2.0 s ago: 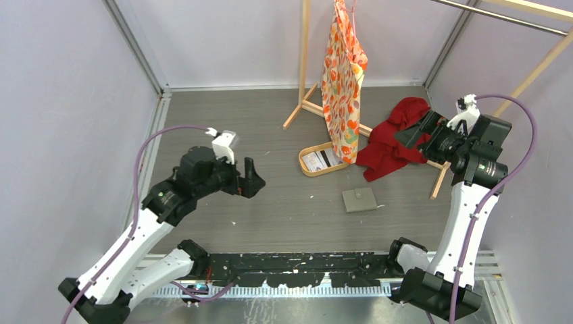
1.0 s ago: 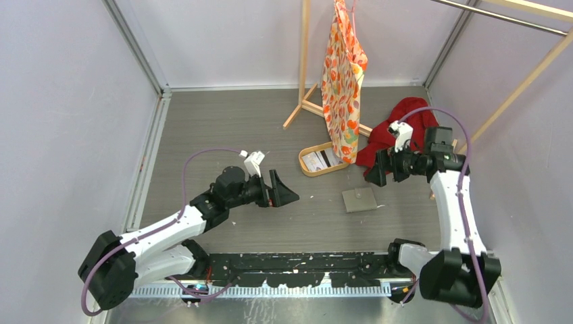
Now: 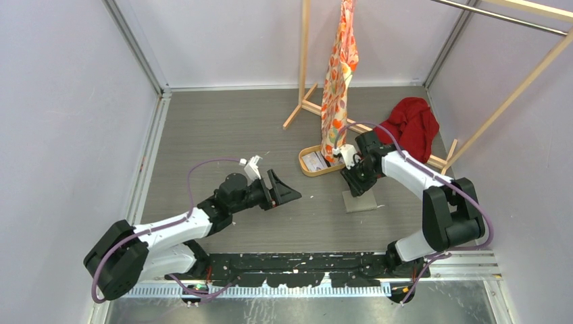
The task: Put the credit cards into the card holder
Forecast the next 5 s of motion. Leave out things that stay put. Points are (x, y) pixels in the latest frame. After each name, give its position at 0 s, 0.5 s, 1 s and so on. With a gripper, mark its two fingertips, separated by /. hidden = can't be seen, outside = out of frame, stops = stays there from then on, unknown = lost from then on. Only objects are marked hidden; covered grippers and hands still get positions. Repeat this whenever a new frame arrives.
grey card holder with blue sleeves: (359, 200) (359, 200) (356, 206) (343, 208) (335, 203) (335, 213) (331, 215) (327, 215) (318, 213) (317, 215) (310, 217)
robot's left gripper: (289, 200)/(300, 195) (297, 203)/(309, 198) (320, 211)/(329, 206) (320, 211)/(332, 210) (318, 207)/(330, 212) (306, 202)/(319, 213) (315, 209)/(331, 224) (316, 205)/(317, 205) (304, 215)/(304, 215) (302, 209)/(303, 209) (293, 214)/(294, 214)
robot's right gripper: (354, 195)/(359, 190) (356, 198)/(360, 194) (356, 197)/(356, 197) (345, 198)/(345, 198) (340, 195)/(340, 195) (343, 197)/(343, 197) (330, 201)/(330, 200) (326, 204)/(331, 196) (329, 205)/(334, 195) (324, 204)/(327, 199) (323, 208)/(325, 206)

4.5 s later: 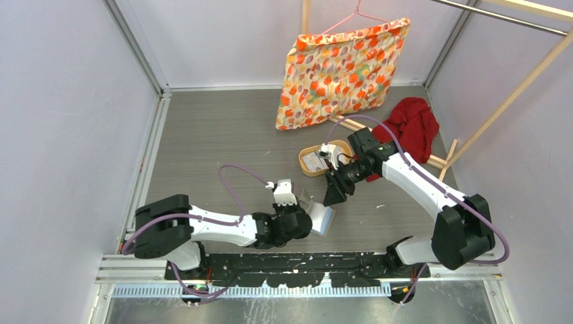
grey card holder with blue sleeves: (317, 215) (311, 217) (304, 219) (302, 220) (303, 220) (301, 220) (297, 220) (299, 220) (305, 222) (311, 219) (313, 219)
robot's left gripper: (302, 209)/(303, 209) (293, 214)/(294, 214) (285, 218)/(295, 216) (272, 214)/(284, 212) (278, 209)/(287, 213) (300, 220)/(310, 227) (276, 215)/(294, 224) (274, 214)/(296, 222) (283, 215)/(302, 220) (292, 214)/(307, 218) (296, 214)/(304, 216)
robot's right gripper: (324, 204)/(327, 199) (323, 209)/(325, 206) (328, 214)/(330, 212) (323, 213)/(325, 211) (305, 211)/(306, 210) (284, 214)/(285, 213) (286, 211)/(288, 209) (301, 210)/(302, 208) (305, 216)/(306, 215) (303, 210)/(304, 209) (320, 212)/(320, 203)

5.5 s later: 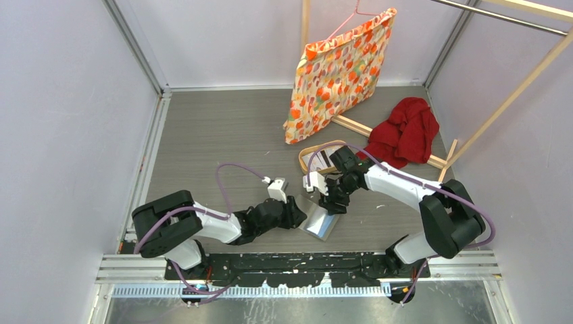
robot's left gripper: (299, 215)/(306, 216) (300, 215)/(308, 217) (305, 216)/(314, 216) (308, 217)/(314, 217) (308, 219)/(309, 219) (303, 221)/(305, 221) (298, 214)/(300, 214) (292, 203)/(298, 205) (282, 217)/(290, 218) (287, 235)/(300, 238) (293, 222)/(307, 222)
robot's right gripper: (329, 214)/(327, 201) (323, 209)/(323, 202) (314, 203)/(315, 199) (310, 203)/(311, 200) (324, 212)/(322, 201) (331, 226)/(329, 222) (327, 227)/(325, 222) (322, 217)/(321, 210) (323, 206)/(323, 204) (317, 211)/(317, 211) (313, 205)/(313, 205)

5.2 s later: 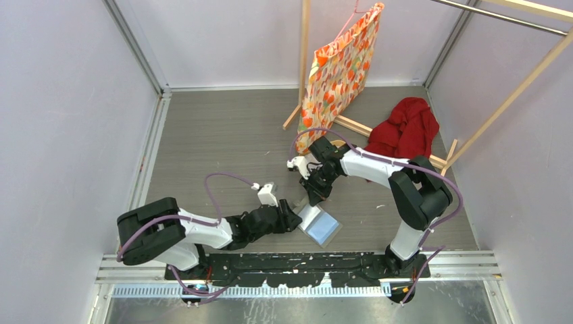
robot's left gripper: (292, 218)/(301, 217) (292, 207)/(293, 207) (290, 203)/(296, 204) (276, 189)/(296, 194) (284, 178)/(302, 176) (289, 176)/(306, 172) (291, 176)/(306, 172) (293, 172)/(308, 167) (298, 173)/(308, 170) stops
robot's right gripper: (312, 204)/(312, 204) (315, 201)/(315, 201) (327, 167)/(332, 163) (316, 156)/(321, 155) (313, 158)/(320, 158) (312, 159)/(318, 160) (308, 159)/(313, 160) (315, 159)/(323, 159) (308, 162)/(315, 162) (304, 159)/(309, 160) (301, 159)/(305, 160)

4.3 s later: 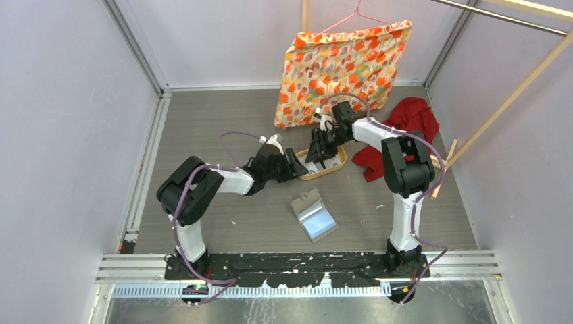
black credit card: (329, 160) (331, 159) (332, 158) (333, 158) (334, 158) (334, 158) (334, 158) (336, 158) (340, 156) stops
black credit card: (312, 166) (312, 164) (312, 162) (315, 163) (317, 164) (317, 164) (316, 164) (316, 163) (319, 160) stops
oval wooden tray: (321, 163) (322, 162) (323, 161) (324, 161) (324, 161) (324, 161) (324, 161) (326, 160) (330, 158) stops
robot's left gripper: (297, 174)/(308, 171) (296, 173)/(309, 168) (299, 171)/(312, 165) (300, 171)/(308, 167) (300, 171)/(306, 168) (299, 170)/(305, 167) (298, 171)/(304, 167) (298, 171)/(304, 168) (298, 169)/(304, 166) (300, 169)/(308, 165) (321, 156)/(329, 153)
robot's right gripper: (306, 162)/(312, 162) (301, 159)/(305, 160) (301, 159)/(305, 160) (303, 158)/(307, 159) (307, 159)/(311, 160) (313, 161)/(321, 160) (309, 165)/(321, 157) (316, 161)/(322, 157) (326, 152)/(330, 151) (334, 150)/(337, 149) (333, 153)/(336, 153)

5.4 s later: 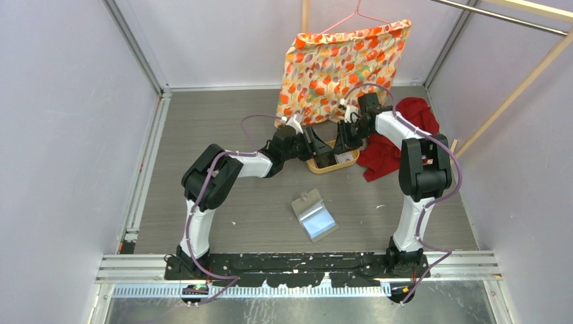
black credit card: (343, 155) (343, 155) (340, 152) (337, 150) (334, 149) (329, 149) (325, 147) (327, 143) (329, 139) (332, 152) (336, 179)
robot's left gripper: (323, 153)/(332, 149) (319, 154)/(329, 150) (318, 153)/(329, 149) (316, 153)/(329, 149) (313, 151)/(326, 149) (306, 153)/(319, 151) (297, 157)/(311, 156) (296, 161)/(308, 159) (299, 153)/(305, 146) (304, 154)/(307, 146) (278, 171)/(290, 173)
robot's right gripper: (334, 153)/(337, 153) (329, 156)/(336, 156) (330, 156)/(333, 156) (328, 155)/(328, 156) (322, 154)/(322, 155) (318, 154)/(320, 155) (326, 146)/(326, 146) (332, 140)/(332, 140) (336, 128)/(336, 128) (337, 135)/(337, 135) (336, 171)/(336, 171)

